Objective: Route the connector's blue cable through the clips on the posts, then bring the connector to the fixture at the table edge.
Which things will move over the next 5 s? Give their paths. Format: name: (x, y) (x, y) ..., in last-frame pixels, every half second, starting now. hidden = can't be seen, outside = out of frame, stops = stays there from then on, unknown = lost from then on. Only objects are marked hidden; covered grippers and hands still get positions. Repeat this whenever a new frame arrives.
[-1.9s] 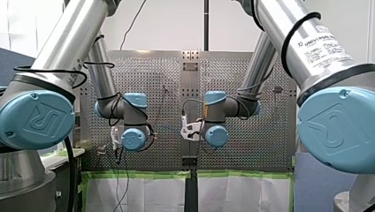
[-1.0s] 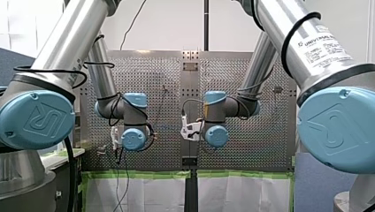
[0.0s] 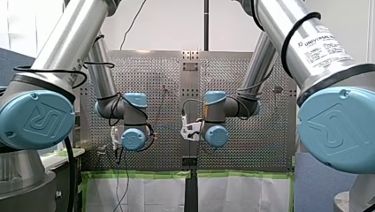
thin blue cable with connector: (154, 135) (154, 135) (154, 135) (154, 135) (154, 135) (154, 135) (154, 135) (154, 135) (154, 139) stops
robot's left gripper: (147, 129) (147, 129) (147, 129) (147, 129) (147, 129) (147, 129) (147, 129) (147, 129) (149, 135) (148, 141) (148, 141)
robot's right gripper: (201, 125) (201, 125) (201, 125) (201, 125) (201, 125) (201, 125) (201, 125) (201, 125) (201, 133) (201, 139) (200, 130)

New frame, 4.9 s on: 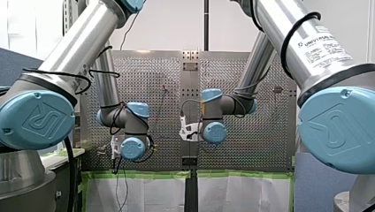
thin blue cable with connector: (154, 140) (154, 139) (152, 130) (155, 118) (156, 110) (156, 107) stops
robot's left gripper: (148, 141) (147, 138) (144, 128) (148, 107) (148, 90) (149, 90) (148, 93) (150, 92) (150, 89) (151, 91) (150, 87)
robot's right gripper: (200, 129) (202, 132) (199, 114) (202, 94) (207, 91) (209, 96) (208, 89) (207, 87) (210, 88) (212, 89) (213, 89)

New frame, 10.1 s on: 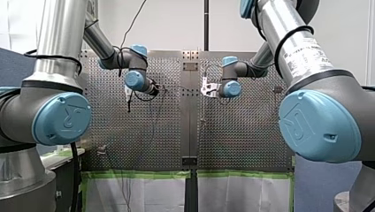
robot's left gripper: (156, 91) (160, 87) (160, 86) (163, 87) (170, 80) (180, 82) (185, 87) (177, 82) (176, 90) stops

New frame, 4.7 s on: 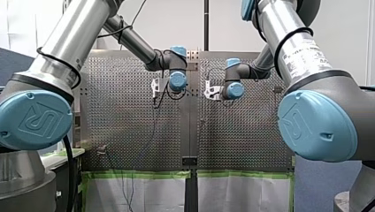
robot's left gripper: (177, 89) (177, 87) (177, 87) (176, 88) (177, 92) (177, 92) (177, 90) (177, 90) (177, 90) (180, 93) (181, 101)
robot's right gripper: (217, 96) (216, 96) (216, 96) (216, 96) (216, 96) (215, 96) (216, 97) (216, 97) (216, 97) (217, 101) (217, 105)

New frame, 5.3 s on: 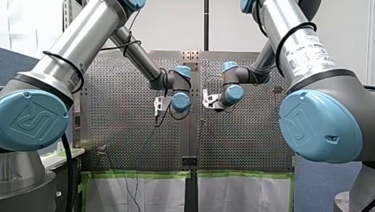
thin blue cable with connector: (163, 115) (163, 118) (163, 118) (164, 119) (166, 120) stops
robot's left gripper: (180, 107) (182, 116) (183, 117) (185, 119) (186, 121) (188, 121) (193, 122) (194, 123) stops
robot's right gripper: (217, 107) (218, 113) (217, 110) (220, 115) (224, 115) (225, 118) (226, 118) stops

